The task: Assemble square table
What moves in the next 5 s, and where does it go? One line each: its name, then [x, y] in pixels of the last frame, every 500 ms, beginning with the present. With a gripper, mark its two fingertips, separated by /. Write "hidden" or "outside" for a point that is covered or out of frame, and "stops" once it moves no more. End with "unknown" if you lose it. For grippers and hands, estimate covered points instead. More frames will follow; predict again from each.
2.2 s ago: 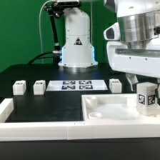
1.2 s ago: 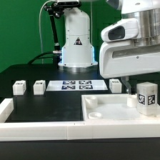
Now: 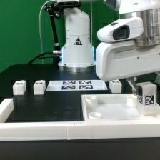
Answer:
gripper: [140, 94]/[153, 91] [139, 93]/[153, 92] [143, 92]/[154, 94] [142, 91]/[156, 95] [136, 91]/outside [135, 93]/outside [134, 95]/outside [142, 94]/[155, 92] [141, 93]/[155, 93] [141, 92]/[154, 94] [145, 92]/[153, 95]

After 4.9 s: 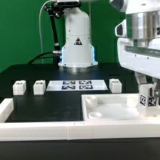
gripper: [145, 91]/[153, 95] [144, 91]/[155, 96] [135, 91]/outside [132, 94]/outside [133, 96]/outside [133, 96]/outside [141, 95]/[153, 93] [140, 94]/[154, 94] [142, 93]/[153, 95] [143, 92]/[153, 96] [138, 91]/[159, 97]

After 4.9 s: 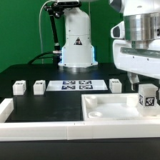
white tagged table leg: [148, 100] [148, 100] [148, 100] [148, 100] [148, 100] [142, 100] [137, 100] [136, 100] [135, 100] stops
white square tabletop: [122, 110] [122, 110] [122, 110] [122, 110] [122, 110] [116, 109] [111, 109] [110, 109] stops
gripper: [139, 91]/[158, 97] [136, 92]/outside [134, 94]/outside [134, 95]/outside [140, 94]/[154, 93] [138, 93]/[151, 94] [129, 92]/[142, 95] [122, 86]/[150, 90] [116, 78]/[146, 79] [112, 79]/[142, 78] [108, 76]/[135, 74]

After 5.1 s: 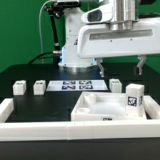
gripper: [107, 76]/[134, 74] [109, 75]/[133, 73] [109, 74]/[131, 72] [107, 74]/[129, 73] [107, 74]/[128, 72] [107, 73]/[128, 71] [106, 75]/[126, 74] [105, 80]/[125, 79] [104, 81]/[123, 80] [107, 81]/[126, 80] [104, 84]/[123, 83]

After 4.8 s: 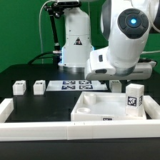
white tagged table leg: [115, 86] [115, 86] [113, 80] [112, 74] [111, 72] [111, 69] [109, 63] [106, 63] [103, 62] [95, 63] [84, 64]
gripper: [105, 83]/[124, 82] [104, 84]/[124, 83] [109, 84]/[118, 84] [107, 79]/[116, 79] [105, 67]/[114, 68] [105, 69]/[115, 69] [104, 63]/[115, 63] [101, 67]/[112, 66] [95, 60]/[106, 60] [90, 61]/[102, 61] [78, 62]/[91, 62]

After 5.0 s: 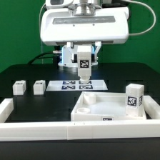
white tagged table leg: [84, 64] [83, 67] [81, 74] [81, 76] [82, 84] [84, 93] [84, 96] stops
gripper: [78, 62]/[91, 62] [75, 66]/[88, 66] [75, 72]/[88, 72] [74, 72]/[87, 73] [75, 80]/[88, 81] [76, 90]/[89, 91] [77, 95]/[90, 95] [73, 95]/[93, 96] [69, 95]/[97, 96] [66, 77]/[95, 78] [67, 83]/[96, 83]

